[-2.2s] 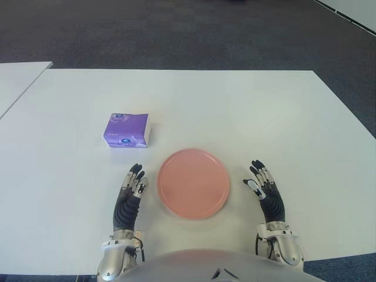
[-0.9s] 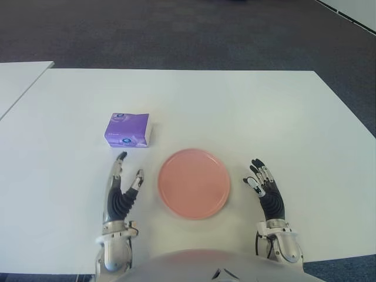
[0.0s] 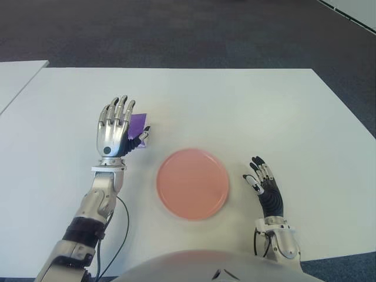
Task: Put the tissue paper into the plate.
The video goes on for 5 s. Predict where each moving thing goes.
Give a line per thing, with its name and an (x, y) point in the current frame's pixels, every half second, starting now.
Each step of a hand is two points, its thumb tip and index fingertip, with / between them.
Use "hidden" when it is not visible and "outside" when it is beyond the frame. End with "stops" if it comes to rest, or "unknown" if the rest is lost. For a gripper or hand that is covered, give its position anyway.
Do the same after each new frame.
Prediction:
left robot hand: (149, 126)/(134, 100) (154, 125)/(140, 100) (156, 122)/(143, 98) (158, 122)/(145, 99) (159, 123)/(145, 101) (160, 123)/(146, 102) (160, 126)/(148, 106) (160, 132)/(148, 112) (159, 135)/(148, 116) (157, 136)/(147, 115) (155, 136)/(145, 115)
right robot hand: (243, 176)/(257, 156) (244, 174)/(256, 156) (246, 180)/(257, 156) (246, 181)/(257, 156) (247, 180)/(258, 156) (247, 180)/(258, 156) (247, 180)/(258, 156) (248, 179)/(260, 155) (250, 179)/(262, 155) stops

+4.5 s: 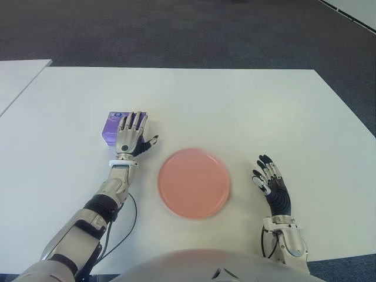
purple tissue pack: (126, 129) (124, 129) (121, 128) (119, 127) stops
left robot hand: (157, 136)/(147, 115) (155, 136)/(145, 115) (152, 135)/(141, 114) (150, 134)/(139, 113) (151, 132)/(139, 110) (151, 126)/(138, 103) (150, 124)/(136, 100) (147, 125)/(133, 101) (144, 128)/(130, 104) (145, 133)/(128, 107) (144, 134)/(127, 108)

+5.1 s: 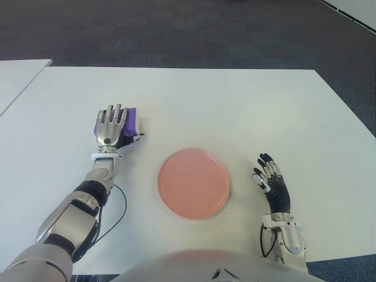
purple tissue pack: (117, 125) (117, 125) (117, 124) (118, 124) (119, 123) (122, 123) (125, 124) (125, 126) stops
left robot hand: (144, 134)/(126, 108) (145, 134)/(127, 108) (146, 131)/(127, 107) (147, 126)/(127, 106) (148, 122)/(127, 104) (150, 121)/(130, 104) (153, 120)/(133, 104) (154, 128)/(132, 108) (154, 133)/(133, 110) (153, 135)/(134, 111) (152, 135)/(134, 112)
right robot hand: (253, 175)/(264, 153) (253, 175)/(265, 154) (254, 176)/(267, 154) (257, 177)/(269, 155) (260, 178)/(271, 156) (264, 179)/(274, 156) (269, 180)/(277, 156) (274, 178)/(279, 155) (279, 176)/(281, 153) (286, 177)/(291, 153) (293, 180)/(300, 153)

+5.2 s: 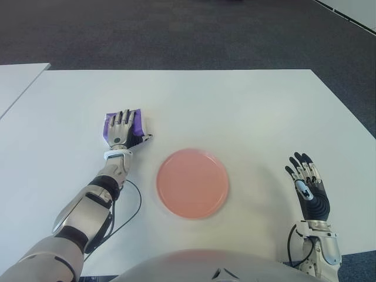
purple tissue pack: (124, 127) (123, 129) (121, 132) (121, 133) (120, 134) (120, 132) (127, 120) (147, 118) (171, 136) (183, 149) (186, 155)
left robot hand: (152, 135)/(134, 112) (151, 136)/(133, 113) (148, 138)/(131, 116) (148, 138)/(131, 117) (147, 137)/(130, 118) (148, 135)/(130, 116) (158, 124)/(138, 101) (182, 126)/(163, 96) (207, 149)/(191, 114) (219, 164)/(205, 128) (218, 169)/(207, 137)
right robot hand: (296, 181)/(304, 153) (310, 187)/(318, 157) (334, 178)/(346, 148) (343, 177)/(353, 149) (343, 176)/(352, 150) (316, 175)/(328, 149) (297, 177)/(310, 149) (286, 179)/(299, 151) (279, 177)/(294, 149) (276, 177)/(291, 149) (275, 180)/(290, 151)

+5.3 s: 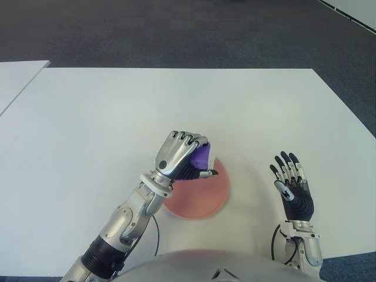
purple tissue pack: (188, 160) (187, 163) (190, 164) (190, 169) (190, 175) stops
left robot hand: (218, 173)/(207, 143) (216, 174)/(205, 145) (217, 171)/(203, 144) (219, 172)/(204, 140) (220, 173)/(206, 136) (216, 168)/(200, 135) (188, 146)/(172, 127) (153, 142)/(147, 137) (142, 155)/(143, 153) (145, 164)/(148, 161) (153, 166)/(156, 163)
right robot hand: (275, 182)/(290, 153) (276, 183)/(291, 153) (275, 182)/(291, 153) (274, 179)/(288, 151) (274, 176)/(286, 149) (274, 175)/(285, 149) (274, 175)/(285, 149) (274, 176)/(285, 150) (275, 177)/(287, 150) (279, 178)/(290, 150) (261, 179)/(270, 153)

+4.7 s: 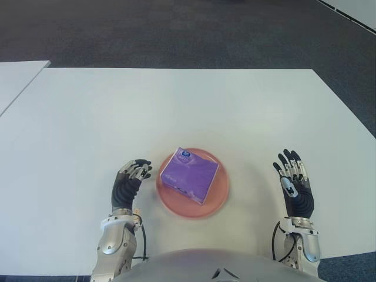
left robot hand: (147, 166)/(150, 163) (156, 167)/(159, 163) (157, 170)/(159, 165) (155, 172)/(157, 164) (153, 175)/(155, 163) (151, 175)/(153, 161) (149, 172)/(150, 160) (149, 171)/(150, 161) (152, 174)/(151, 163) (154, 175)/(152, 164) (153, 176)/(149, 162)
right robot hand: (281, 178)/(293, 150) (247, 180)/(254, 155) (247, 175)/(253, 153) (245, 175)/(253, 154) (243, 175)/(253, 155) (242, 176)/(254, 156) (244, 179)/(256, 159) (247, 181)/(258, 161) (249, 182)/(259, 162) stops

